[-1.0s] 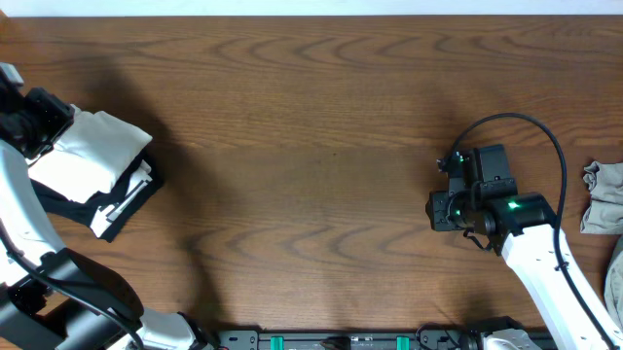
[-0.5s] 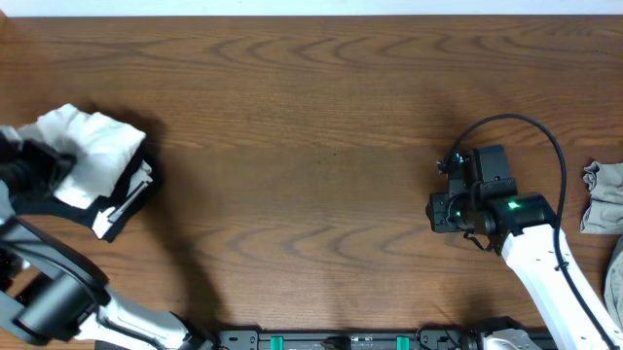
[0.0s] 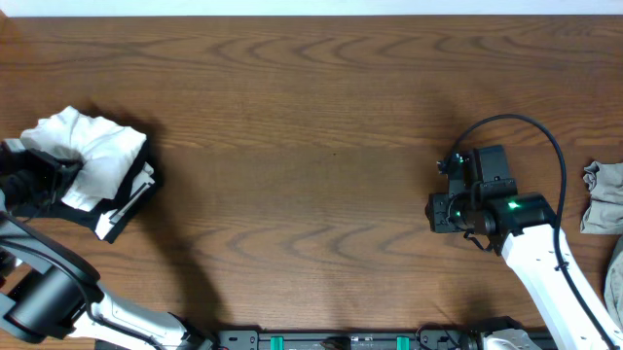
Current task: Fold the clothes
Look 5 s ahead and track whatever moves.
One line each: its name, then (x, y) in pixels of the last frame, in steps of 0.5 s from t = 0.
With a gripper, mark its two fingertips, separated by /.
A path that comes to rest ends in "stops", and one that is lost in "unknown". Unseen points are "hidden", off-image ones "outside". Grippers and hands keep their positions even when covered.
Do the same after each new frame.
robot's left gripper: (79, 166)/(80, 161) (97, 124)/(122, 107) (193, 133)/(244, 137) (188, 175)/(241, 183) (190, 212)/(241, 219) (190, 213)/(241, 220) (190, 213)/(241, 220) (190, 213)/(242, 220) (190, 213)/(242, 220) (190, 213)/(242, 220) (183, 219)/(235, 225)
robot's right gripper: (427, 210)/(447, 209) (411, 199)/(457, 196) (427, 182)/(474, 184) (457, 196)/(512, 195) (456, 217)/(510, 217) (453, 238)/(506, 240) (451, 243)/(503, 243) (445, 197)/(499, 189) stops

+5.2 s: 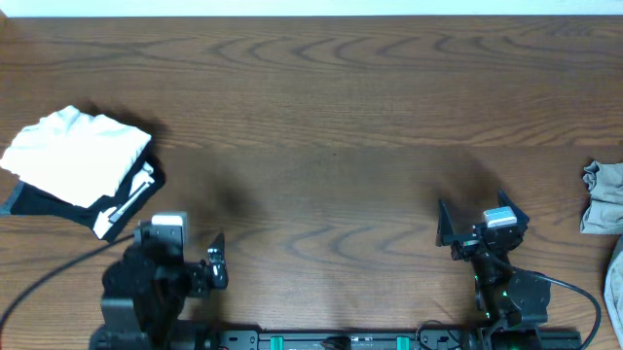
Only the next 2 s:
robot's left gripper: (169, 231)/(223, 234) (173, 214)/(225, 216) (175, 196)/(226, 197) stops

